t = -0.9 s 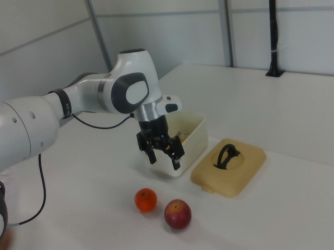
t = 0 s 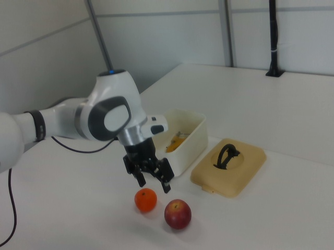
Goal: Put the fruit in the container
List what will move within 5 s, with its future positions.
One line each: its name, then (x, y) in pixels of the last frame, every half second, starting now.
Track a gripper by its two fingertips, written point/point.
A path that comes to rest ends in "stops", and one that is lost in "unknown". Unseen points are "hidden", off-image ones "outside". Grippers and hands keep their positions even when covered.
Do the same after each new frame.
red apple: (178, 214) (181, 205) (184, 196) (187, 186) (175, 134) (176, 139) (176, 145) (177, 151) stops
orange: (146, 200) (146, 200) (146, 200) (146, 200) (146, 200) (146, 200) (146, 200) (146, 200) (146, 200) (146, 189) (147, 177)
gripper: (168, 190)/(145, 185) (185, 209)/(162, 202) (188, 217)/(168, 212) (195, 188)/(176, 183) (183, 138)/(164, 132) (167, 134)/(150, 129) (168, 139)/(147, 135) (149, 172)/(125, 169) (150, 196)/(126, 193) (156, 202)/(134, 201) (156, 196)/(137, 196)

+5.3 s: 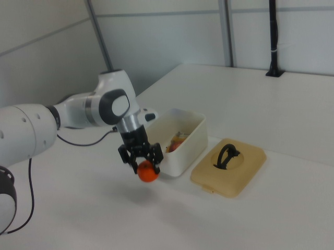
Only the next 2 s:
orange: (148, 171) (158, 151) (165, 136) (161, 143) (156, 150)
gripper: (158, 174)/(139, 174) (171, 135)/(154, 133) (175, 141)/(159, 136) (167, 141)/(147, 137) (179, 155)/(153, 152)

